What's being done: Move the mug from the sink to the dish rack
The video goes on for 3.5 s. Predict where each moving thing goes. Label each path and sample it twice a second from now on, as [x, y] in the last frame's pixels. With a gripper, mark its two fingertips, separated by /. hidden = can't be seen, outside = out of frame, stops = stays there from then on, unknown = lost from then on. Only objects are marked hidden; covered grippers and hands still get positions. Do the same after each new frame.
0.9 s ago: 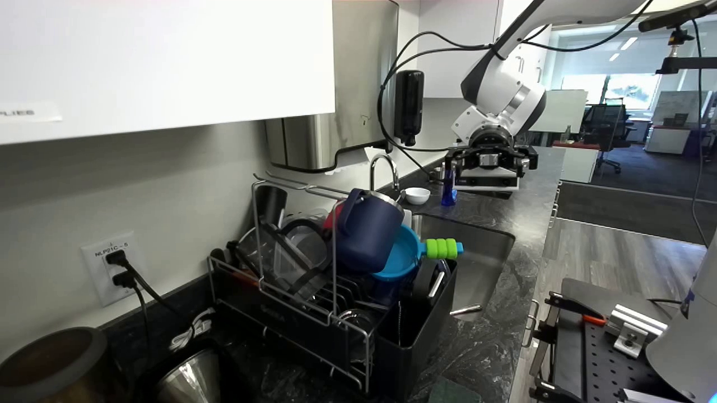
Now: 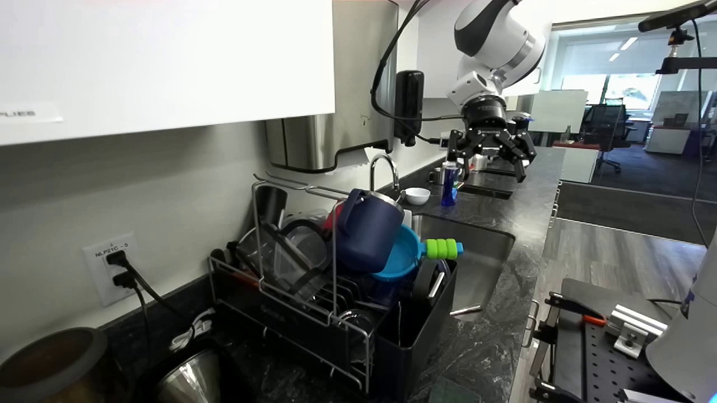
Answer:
gripper: [465, 175]/[512, 178] [460, 188]/[502, 191] [448, 191]/[483, 199] [438, 194]/[468, 208] [452, 192]/[475, 208] [452, 181]/[470, 198] [441, 189]/[459, 207] [450, 188]/[469, 206]

